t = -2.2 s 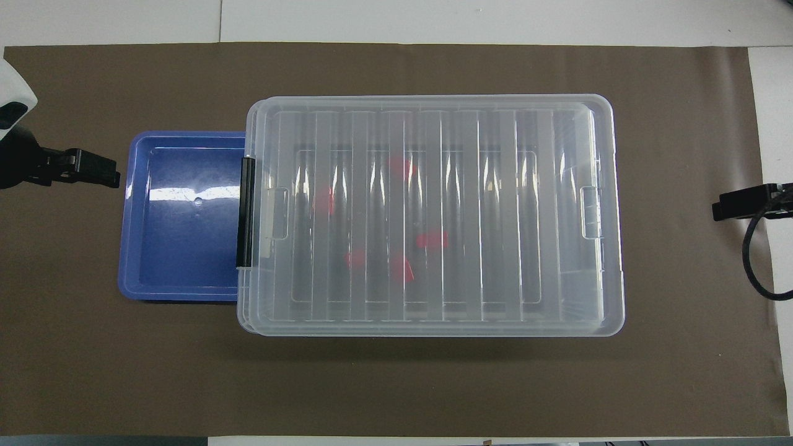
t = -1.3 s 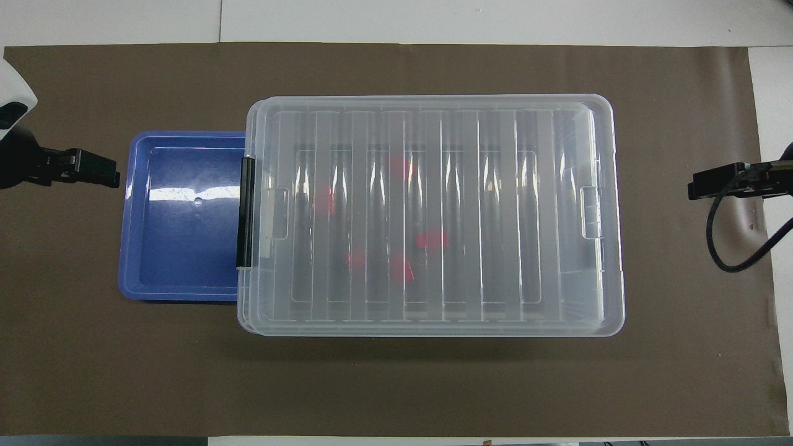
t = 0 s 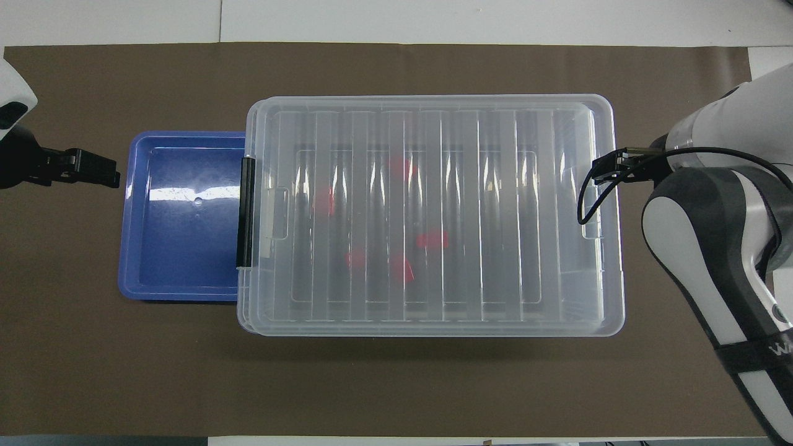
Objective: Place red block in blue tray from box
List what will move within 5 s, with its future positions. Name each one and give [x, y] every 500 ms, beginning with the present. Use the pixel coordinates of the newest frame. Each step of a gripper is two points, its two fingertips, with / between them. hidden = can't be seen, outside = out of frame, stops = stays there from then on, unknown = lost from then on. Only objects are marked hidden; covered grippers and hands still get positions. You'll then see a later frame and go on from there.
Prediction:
clear plastic box lid: [434, 214] [434, 214] [437, 214] [457, 214] [485, 215] [510, 216] [531, 217] [543, 217] [558, 218] stops
robot's left gripper: [109, 177]/[47, 177] [109, 177]/[47, 177] [109, 177]/[47, 177] [109, 177]/[47, 177] [109, 177]/[47, 177] [111, 178]/[49, 177] [117, 178]/[55, 176] [203, 184]/[143, 175] [295, 202]/[241, 187] [334, 199]/[289, 185] [344, 213]/[303, 200]
robot's right gripper: [654, 183]/[600, 178] [648, 196]/[596, 191] [660, 201]/[608, 197] [682, 200]/[631, 197] [706, 199]/[655, 198] [731, 199]/[680, 199] [752, 200]/[700, 201] [765, 201]/[713, 203] [779, 202]/[727, 204] [783, 195]/[730, 198] outside/[751, 195]

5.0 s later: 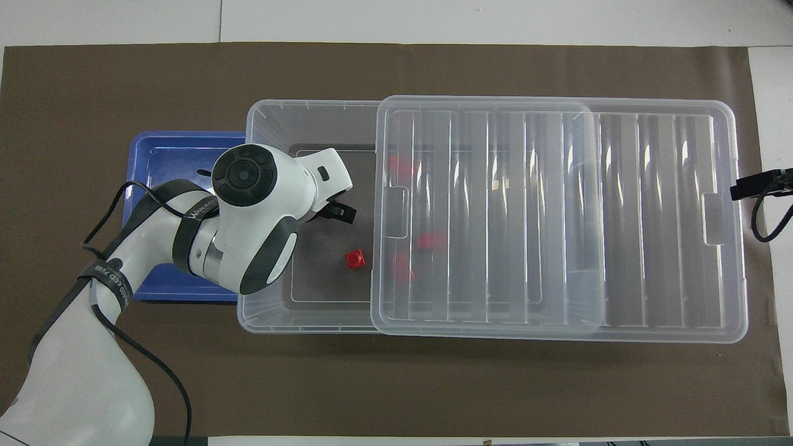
clear plastic box lid: [558, 218] [558, 218] [558, 218] [558, 218] [558, 218] [558, 218] [558, 218] [558, 218] [551, 217] [533, 216] [512, 215]
red block: hidden [326, 203] [323, 200] [303, 194] [248, 188] [199, 187] [174, 199] [187, 202] stops
robot's left gripper: [344, 213]/[303, 200] [341, 205]/[308, 197] [331, 195]/[316, 193] [313, 191]/[294, 189] [246, 184]/[227, 185] [173, 184]/[154, 185] [180, 198]/[163, 198] [194, 200]/[178, 199] [202, 193]/[159, 192] [166, 175]/[115, 172] [125, 179]/[66, 176]
robot's right gripper: outside/[749, 194] outside/[747, 208] outside/[737, 211] outside/[736, 211] [782, 194]/[756, 198] [784, 207]/[784, 207] [757, 209]/[756, 209] [750, 211]/[750, 211] [734, 208]/[734, 208] [717, 204]/[716, 204] [694, 201]/[693, 201]

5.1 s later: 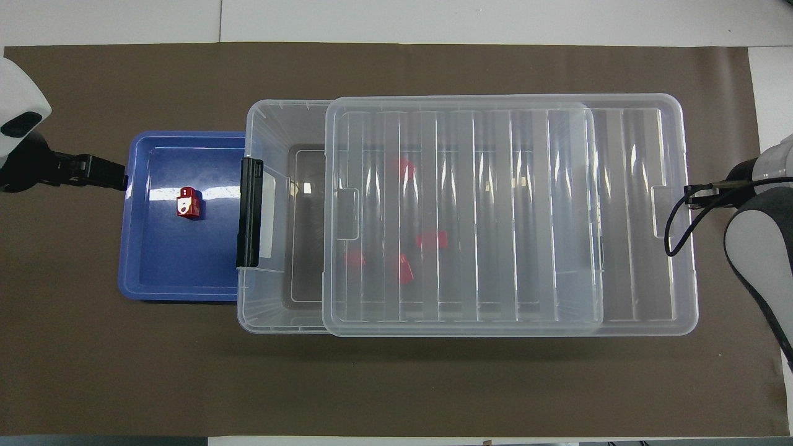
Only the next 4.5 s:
clear plastic box lid: [508, 214] [491, 214] [468, 214] [449, 214] [442, 214] [440, 214] [434, 214] stops
robot's left gripper: [117, 180]/[56, 177] [78, 183]/[14, 184] [84, 186]/[20, 187] [86, 186]/[22, 186] [87, 186]/[23, 186] [86, 186]/[23, 186] [79, 188]/[15, 188] [76, 188]/[13, 188] [80, 188]/[16, 187] [84, 188]/[21, 186]
robot's right gripper: [691, 201]/[690, 201] [671, 200]/[671, 200] [649, 200]/[648, 200] [636, 201]/[635, 201] [626, 201]/[625, 201] [624, 203]/[624, 203] [618, 204]/[618, 204] [621, 205]/[621, 205] [724, 210]/[700, 207] [774, 205]/[707, 201]

